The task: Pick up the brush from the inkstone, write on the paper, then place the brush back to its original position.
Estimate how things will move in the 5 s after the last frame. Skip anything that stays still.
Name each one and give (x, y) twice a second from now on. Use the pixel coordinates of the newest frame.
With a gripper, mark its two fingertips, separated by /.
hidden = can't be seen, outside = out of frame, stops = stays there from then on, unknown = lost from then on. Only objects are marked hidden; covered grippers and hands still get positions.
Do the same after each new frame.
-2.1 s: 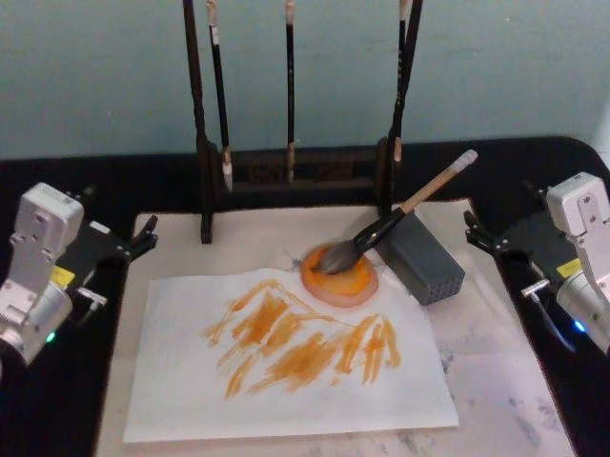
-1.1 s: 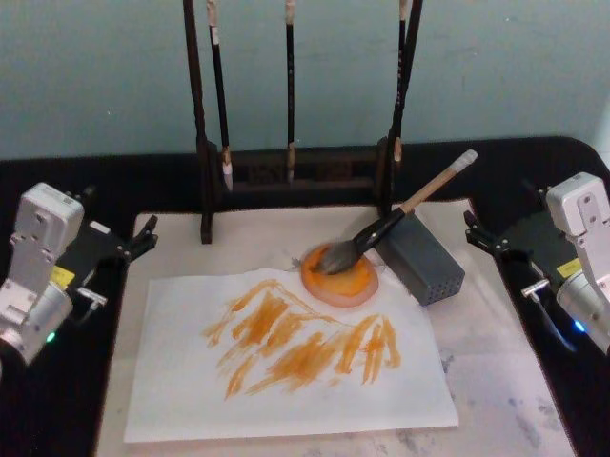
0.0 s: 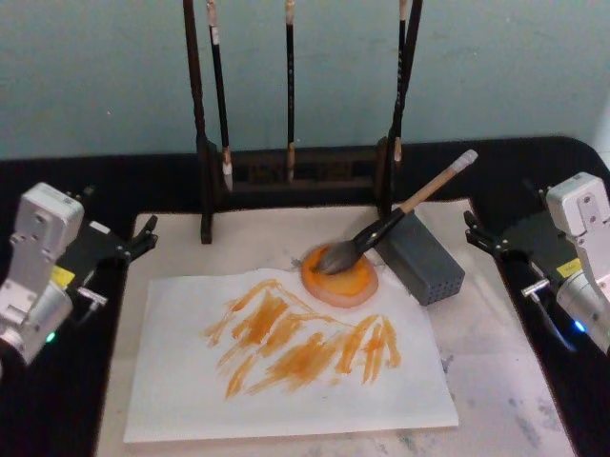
robot's right gripper: (467, 212)/(522, 180) (467, 212)/(522, 180) (466, 212)/(521, 180) (458, 212)/(511, 189) (451, 200)/(492, 201) (449, 177)/(483, 194) (434, 166)/(463, 191) (424, 151)/(449, 180) (418, 147)/(442, 176) (410, 150)/(434, 178) (409, 155)/(433, 183)

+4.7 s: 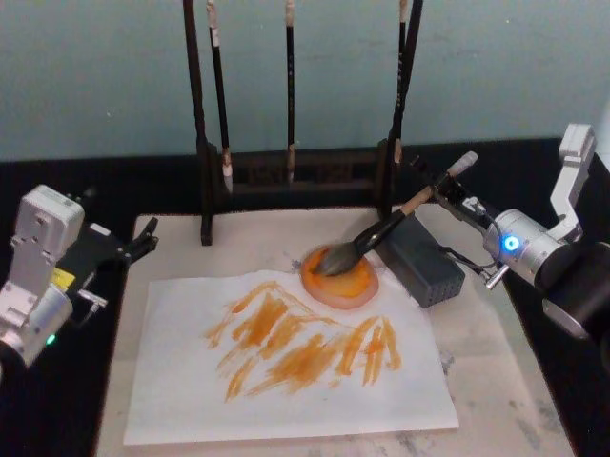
large calligraphy brush with wooden handle: (394, 215) (394, 215) (394, 215) (394, 215) (394, 214) (393, 205) (393, 182) (392, 178) (388, 188) (370, 214) (353, 251)
robot's right gripper: (409, 153)/(433, 180) (409, 156)/(434, 183) (410, 157)/(432, 181) (416, 163)/(426, 175) (420, 167)/(425, 172) (418, 161)/(423, 166) (419, 131)/(423, 135) (401, 119)/(408, 119) (386, 131)/(393, 127) (362, 157)/(369, 150) (337, 195)/(343, 186)

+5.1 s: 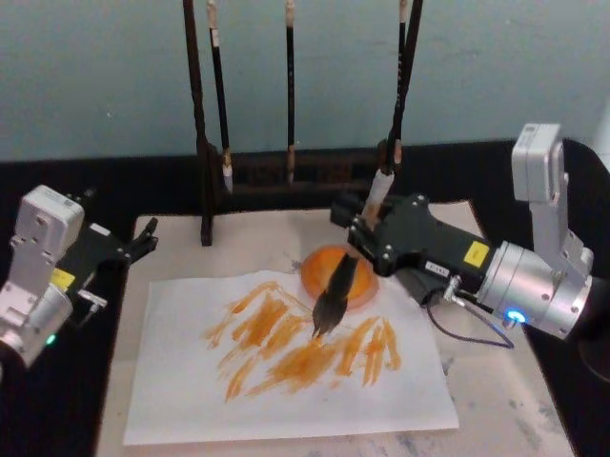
large calligraphy brush with wooden handle: (350, 259) (347, 285) (345, 304) (343, 315) (351, 319) (366, 316) (381, 313) (395, 302) (410, 249) (420, 201) (420, 182)
robot's right gripper: (334, 203)/(340, 194) (328, 234)/(333, 224) (321, 257)/(327, 247) (317, 272)/(322, 261) (328, 274)/(334, 264) (348, 269)/(354, 259) (362, 266)/(368, 256) (377, 258)/(384, 248) (402, 198)/(410, 190) (425, 140)/(433, 137) (441, 128)/(446, 130)

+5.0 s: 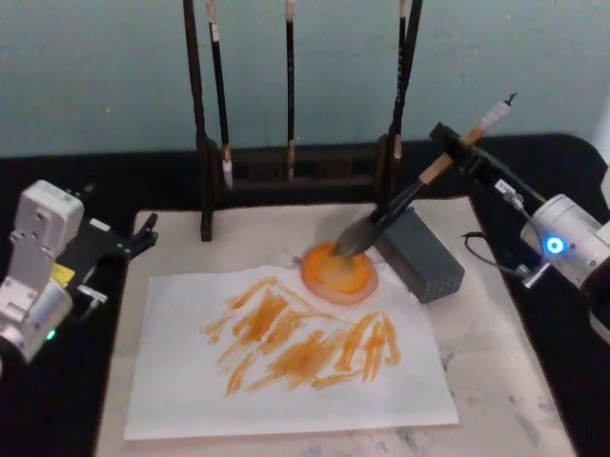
large calligraphy brush with wooden handle: (420, 182) (413, 189) (408, 195) (404, 203) (403, 211) (402, 212) (401, 215) (401, 215) (399, 219) stops
robot's right gripper: (441, 128)/(446, 130) (435, 141)/(440, 144) (429, 150)/(434, 154) (426, 156)/(430, 160) (427, 161)/(431, 166) (426, 162)/(430, 166) (425, 165)/(430, 170) (425, 166)/(429, 170) (418, 160)/(432, 174) (413, 155)/(438, 179) (413, 155)/(438, 180)

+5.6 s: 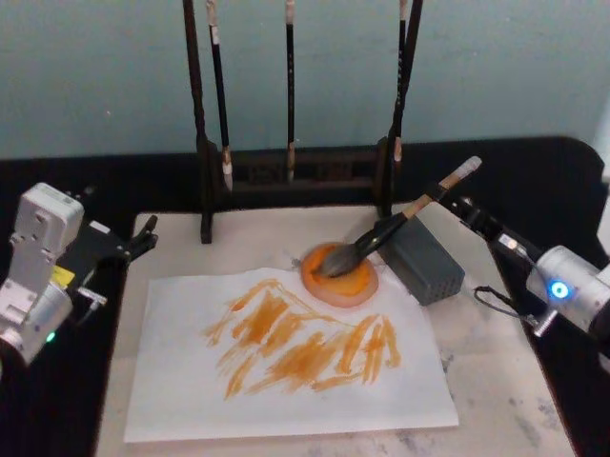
robot's right gripper: (432, 185)/(460, 203) (417, 199)/(463, 190) (398, 211)/(452, 187) stops

